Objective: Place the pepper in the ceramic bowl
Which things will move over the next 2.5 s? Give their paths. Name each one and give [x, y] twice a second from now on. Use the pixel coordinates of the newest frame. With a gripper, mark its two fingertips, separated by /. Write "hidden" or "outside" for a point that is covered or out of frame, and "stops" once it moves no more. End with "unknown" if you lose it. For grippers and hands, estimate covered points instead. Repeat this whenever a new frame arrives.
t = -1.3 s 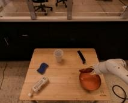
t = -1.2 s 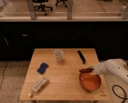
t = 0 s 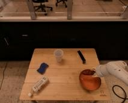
dark red pepper: [89, 73] [90, 74] [90, 75] [90, 76] [89, 77] [89, 78]
robot's right gripper: [92, 72]/[92, 71] [94, 74]/[93, 73] [94, 77]/[93, 72] [95, 81]/[92, 69] [95, 82]/[92, 68] [95, 82]/[91, 68]

